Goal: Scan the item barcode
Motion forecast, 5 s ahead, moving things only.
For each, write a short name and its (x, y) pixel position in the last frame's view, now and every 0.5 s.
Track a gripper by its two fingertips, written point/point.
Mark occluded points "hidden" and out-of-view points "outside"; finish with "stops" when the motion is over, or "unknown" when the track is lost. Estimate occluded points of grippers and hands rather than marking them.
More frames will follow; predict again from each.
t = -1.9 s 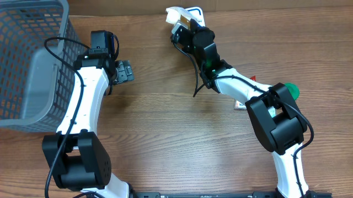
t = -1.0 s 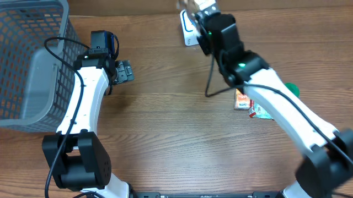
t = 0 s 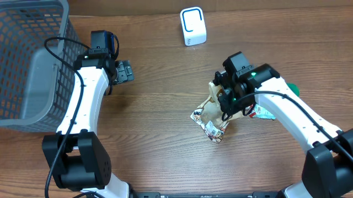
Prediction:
beige and brown snack pouch: (215, 112) (213, 116) (211, 121) stops
robot's right gripper: (225, 110)/(230, 107) (225, 98)/(249, 87) (226, 91)/(253, 88) (226, 91)/(253, 88) (230, 82)/(259, 80) (291, 84)/(330, 85) (313, 131)/(350, 132) (288, 109)/(318, 104) (272, 108)/(299, 105) (259, 116)/(287, 111) (256, 117)/(286, 110)

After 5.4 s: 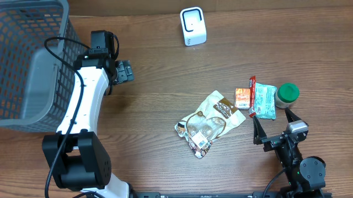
robot's left gripper: (100, 82)/(126, 75) (95, 78)/(123, 70) (46, 87)/(85, 71) (70, 124)/(104, 111) (69, 116)/(99, 110) (91, 109)/(118, 107) (106, 116)/(133, 112) (107, 118)/(134, 114) stops

